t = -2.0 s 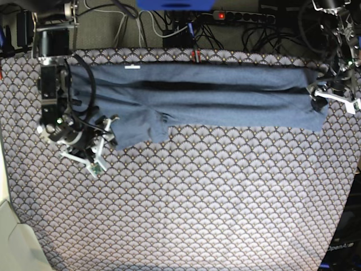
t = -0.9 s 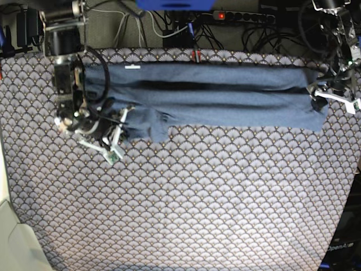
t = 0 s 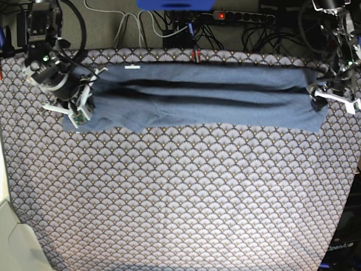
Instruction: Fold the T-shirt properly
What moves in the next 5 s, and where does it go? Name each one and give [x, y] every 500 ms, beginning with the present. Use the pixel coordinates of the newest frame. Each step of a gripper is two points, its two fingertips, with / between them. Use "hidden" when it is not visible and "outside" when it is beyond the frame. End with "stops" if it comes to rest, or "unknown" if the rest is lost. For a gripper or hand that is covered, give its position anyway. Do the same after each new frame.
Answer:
blue T-shirt with white lettering: [190, 97] [190, 97] [190, 97] [190, 97] [186, 97] [179, 98] [170, 98] [159, 98] stops
robot's left gripper: [332, 99]/[313, 109] [332, 98]/[313, 109] [326, 101]/[306, 110] [323, 105]/[304, 114] [315, 108]/[313, 109] [291, 105]/[289, 106] [266, 120]/[263, 120] [212, 121]/[209, 121] [184, 124]/[181, 123] [177, 127]/[173, 126] [170, 119]/[153, 112]
robot's right gripper: [93, 108]/[92, 108] [94, 95]/[93, 96] [100, 91]/[99, 92] [100, 92]/[99, 93] stops

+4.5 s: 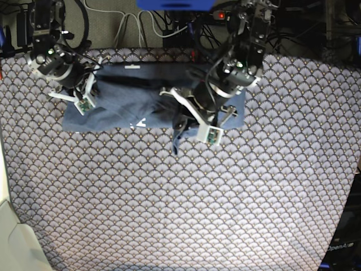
blue T-shirt with white lettering: [156, 98] [157, 97] [157, 97] [157, 97] [157, 97] [158, 97] [160, 97] [164, 97] [165, 98] [163, 98] [162, 98]
robot's left gripper: [177, 127]/[173, 126] [170, 119]/[153, 112] [235, 112]/[218, 108] [240, 104]/[224, 102] [240, 105]/[224, 103] [242, 110]/[226, 108] [244, 116]/[228, 113] [284, 117]/[268, 118] [289, 111]/[273, 112] stops
robot's right gripper: [97, 92]/[96, 92] [97, 92]/[96, 93] [94, 94]/[89, 97] [81, 106]/[66, 115] [83, 101]/[69, 107] [79, 99]/[65, 105] [84, 100]/[83, 100] [91, 113]/[90, 113] [93, 103]/[91, 104] [87, 95]/[72, 102] [88, 95]/[73, 102]

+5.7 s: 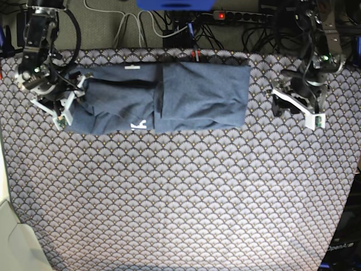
blue T-shirt with white lettering: [159, 98] [162, 98] [164, 98] [169, 98] [179, 97] [193, 97] [201, 100] [202, 100] [204, 98] stops
robot's left gripper: [288, 113]/[273, 114] [288, 111]/[272, 112] [289, 111]/[273, 112] [290, 111]/[275, 112] [291, 105]/[275, 106] [320, 94]/[306, 97] [321, 93]/[306, 96] [321, 93]/[306, 96] [321, 93]/[306, 96] [321, 91]/[306, 94] [321, 89]/[306, 92]
robot's right gripper: [83, 99]/[68, 105] [85, 95]/[70, 101] [95, 93]/[89, 96] [100, 108]/[98, 109] [133, 103]/[131, 104] [183, 97]/[181, 99] [202, 101]/[200, 103] [218, 96]/[217, 99] [228, 85]/[225, 94] [236, 98]/[229, 117] [220, 94]/[216, 103]

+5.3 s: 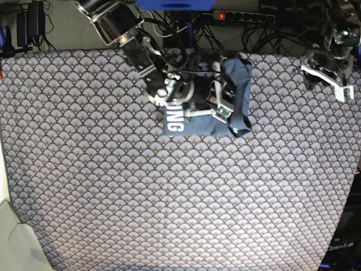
blue T-shirt with white lettering: [207, 97] [208, 96] [209, 95] [210, 94] [200, 100] [185, 106] [185, 106] [184, 108] [182, 112] [180, 116] [179, 117]
robot's left gripper: [320, 85]/[306, 88] [321, 94]/[306, 97] [275, 86]/[264, 87] [255, 92]/[255, 92] [230, 122]/[230, 122] [208, 167]/[208, 167] [234, 93]/[234, 93] [219, 99]/[219, 100] [210, 127]/[210, 127] [196, 139]/[196, 139] [218, 137]/[218, 137]
robot's right gripper: [233, 88]/[228, 95] [238, 80]/[235, 89] [185, 129]/[179, 137] [116, 151]/[109, 156] [107, 129]/[99, 134] [108, 112]/[101, 118] [101, 136]/[100, 137] [125, 116]/[124, 117] [150, 90]/[149, 91] [158, 84]/[157, 85] [135, 88]/[134, 89]

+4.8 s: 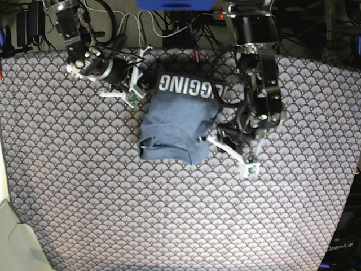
blue T-shirt with white lettering: [179, 117] [179, 117] [179, 117] [176, 113] [174, 110] stops
robot's left gripper: [216, 147]/[216, 147] [219, 115]/[219, 115] [213, 100]/[213, 100] [199, 79]/[199, 79] [227, 88]/[227, 88] [290, 75]/[290, 75] [310, 68]/[310, 68] [313, 70]/[313, 70] [312, 62]/[312, 62] [312, 63]/[312, 63] [316, 67]/[316, 67]
robot's right gripper: [149, 84]/[149, 85] [115, 107]/[114, 108] [115, 99]/[114, 100] [134, 90]/[133, 91] [142, 91]/[141, 92] [190, 75]/[189, 76] [189, 85]/[189, 86] [195, 111]/[194, 112] [180, 138]/[179, 139] [171, 144]/[170, 145] [152, 154]/[151, 155]

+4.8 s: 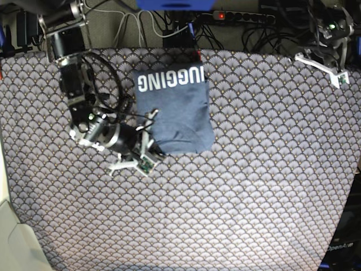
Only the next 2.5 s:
robot's left gripper: [312, 66]/[312, 66] [312, 58]/[312, 58] [282, 35]/[282, 35] [252, 8]/[252, 8] outside [243, 10]/[243, 10]
robot's right gripper: [162, 155]/[162, 156] [111, 119]/[110, 120] [73, 43]/[72, 44] [74, 4]/[73, 5] outside [110, 6]/[109, 6]

